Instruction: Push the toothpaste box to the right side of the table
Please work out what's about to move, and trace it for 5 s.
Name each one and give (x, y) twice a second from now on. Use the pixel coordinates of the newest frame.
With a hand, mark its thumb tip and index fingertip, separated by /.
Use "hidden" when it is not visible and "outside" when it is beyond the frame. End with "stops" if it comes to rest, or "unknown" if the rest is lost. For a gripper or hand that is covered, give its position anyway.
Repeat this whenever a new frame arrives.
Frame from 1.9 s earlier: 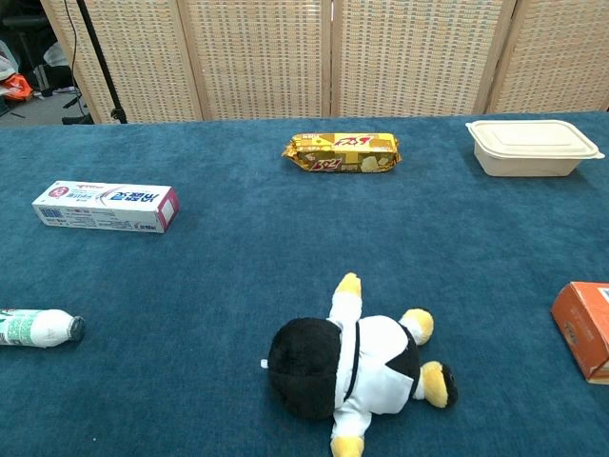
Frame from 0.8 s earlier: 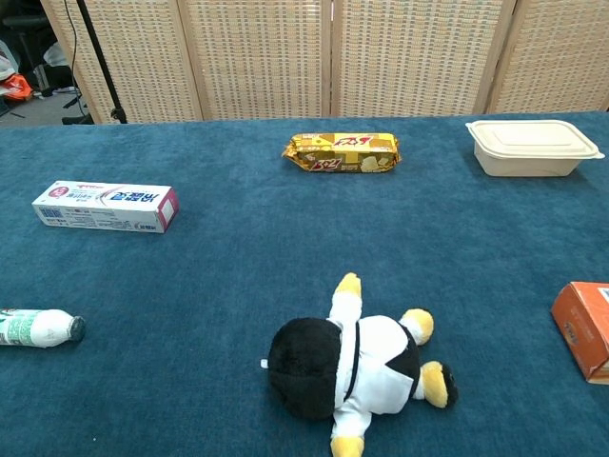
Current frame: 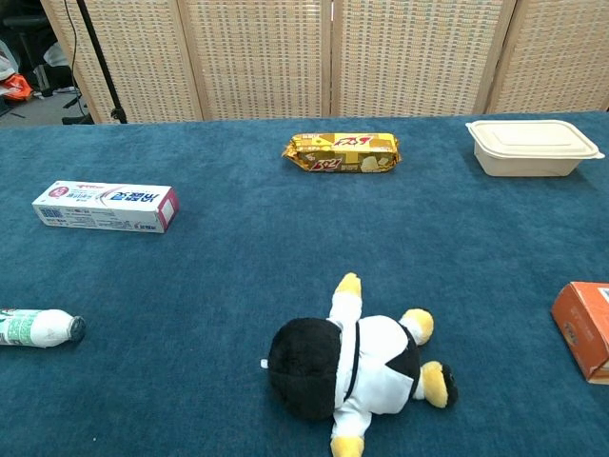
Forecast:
white and pink toothpaste box: (106, 207) (106, 207) (106, 207) (106, 207) (106, 207) (106, 207) (121, 208) (147, 208) (182, 208) (209, 207) (234, 206)
left robot hand: outside outside outside outside (12, 197)/(17, 163) (31, 202)/(37, 169) (52, 209)/(61, 175) (80, 214)/(90, 178) (112, 219)/(124, 180) (141, 220)/(151, 180) (170, 216)/(177, 177)

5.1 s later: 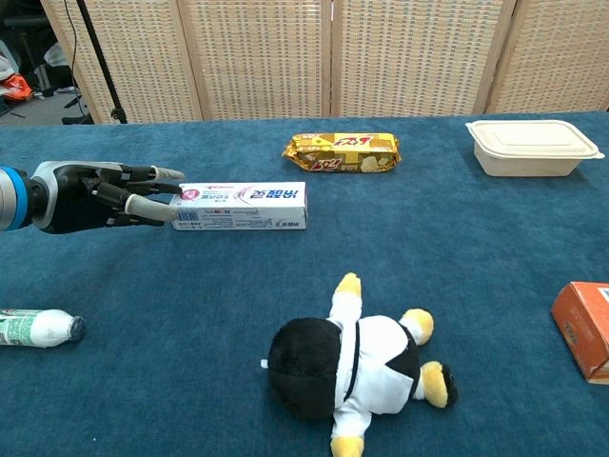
white and pink toothpaste box: (239, 206) (267, 204) (292, 202) (320, 199) (343, 197) (365, 196) (386, 195) (395, 194) stops
left robot hand: (176, 215)/(183, 176) (207, 209)/(211, 172) (237, 207)/(237, 170) (272, 209)/(267, 169) (301, 210)/(291, 167) (330, 212)/(317, 165) (359, 214)/(341, 164) (366, 215)/(348, 162) (326, 210)/(314, 149) (201, 159)/(197, 76) outside

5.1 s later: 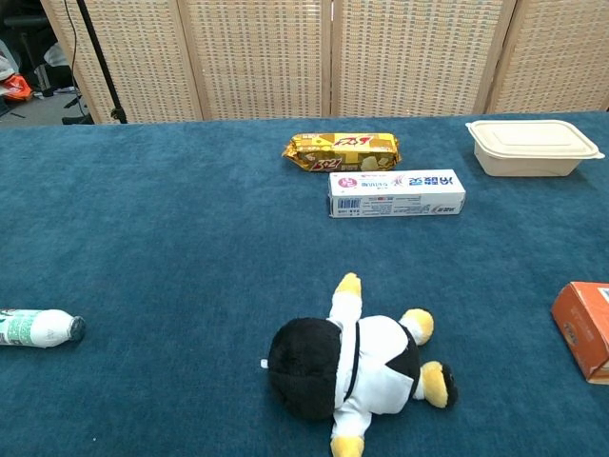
right robot hand: outside outside (607, 157)/(561, 109) (507, 173)/(437, 124) (419, 181)/(361, 159) (375, 183)/(322, 165) (356, 193)/(309, 175) (343, 200)/(297, 184) (339, 202)/(295, 186) (353, 197)/(311, 180) (365, 194)/(327, 175)

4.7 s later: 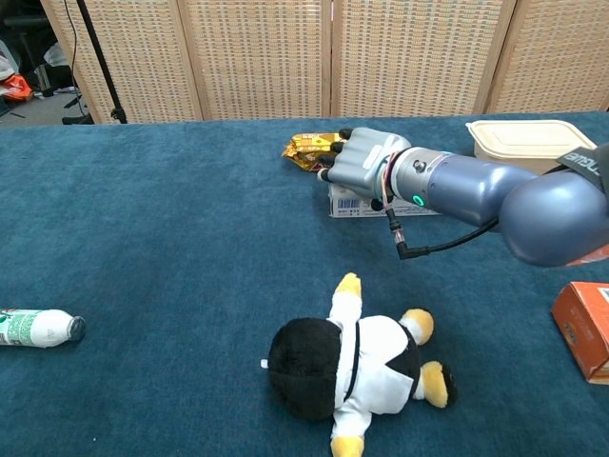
white and pink toothpaste box: (396, 193) (407, 192) (422, 194) (445, 194) (467, 194) (492, 197) (517, 204) (543, 211) (564, 216) (578, 220) (578, 220)
right robot hand: (360, 195)/(320, 177) (369, 193)/(331, 174) (384, 197)/(346, 177) (410, 194)/(373, 172) (432, 194)/(395, 172) (457, 194)/(419, 172) (483, 202)/(443, 178) (509, 210)/(466, 185) (528, 211)/(484, 188) (522, 192)/(481, 174) (514, 169)/(469, 100)

